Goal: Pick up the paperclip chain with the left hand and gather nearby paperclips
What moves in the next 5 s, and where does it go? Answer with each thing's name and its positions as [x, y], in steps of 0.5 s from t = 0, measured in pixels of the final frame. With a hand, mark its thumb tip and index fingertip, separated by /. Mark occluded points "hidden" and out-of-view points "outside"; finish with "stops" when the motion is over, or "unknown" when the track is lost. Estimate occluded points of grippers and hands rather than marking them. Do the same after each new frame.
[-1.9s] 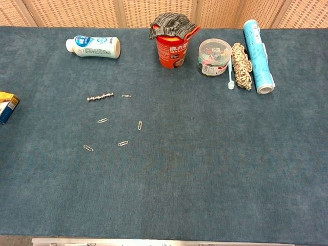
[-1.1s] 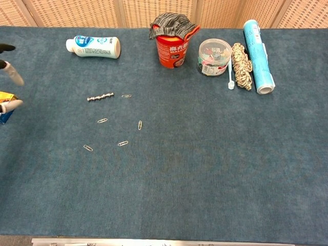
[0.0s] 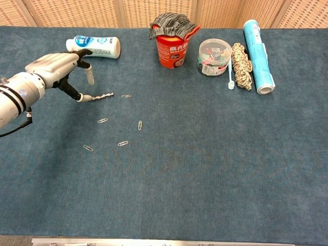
left robot hand: [91, 98]/[92, 84] [97, 95]/[95, 84] [99, 97]/[96, 87] [105, 99]/[101, 89] [108, 100]/[105, 90] [110, 100]/[107, 92] [111, 100]/[108, 93] [112, 100]/[109, 93] [111, 99]/[108, 93] [110, 98]/[107, 92] [109, 97]/[106, 92]

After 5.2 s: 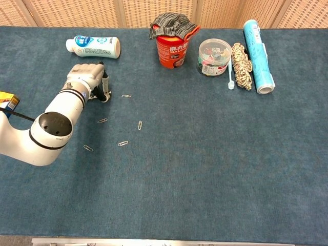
silver magnetic bead chain: [99, 96] [104, 97] [106, 94] [118, 90] [125, 87] [128, 86] [123, 87] [110, 87] [106, 97] [106, 108] [106, 110]
metal paperclip: [127, 96] [127, 96] [127, 96] [127, 96] [127, 96] [126, 96] [123, 97] [112, 97] [109, 108] [109, 118] [109, 120]
left robot hand: [109, 96]/[106, 92] [112, 93]/[109, 89] [111, 90]/[107, 86] [123, 86]/[120, 81] [130, 83]/[127, 79] [132, 82]/[129, 79] [128, 82]/[124, 79] [113, 82]/[110, 78] [110, 93]/[106, 89] [109, 104]/[105, 99] [110, 106]/[106, 102]

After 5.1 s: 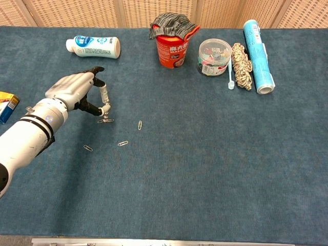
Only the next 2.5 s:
silver magnetic bead chain: [106, 111] [105, 112] [100, 108] [68, 116] [70, 114] [80, 113]
metal paperclip: [110, 120] [109, 121] [105, 117] [74, 126] stops
metal paperclip: [102, 121] [102, 122] [97, 118] [67, 128] [71, 125] [72, 124]
left robot hand: [110, 107]/[106, 103] [108, 108]/[104, 105] [102, 104]/[98, 99] [70, 113]/[66, 108] [66, 117]/[66, 103] [49, 119]/[51, 88]

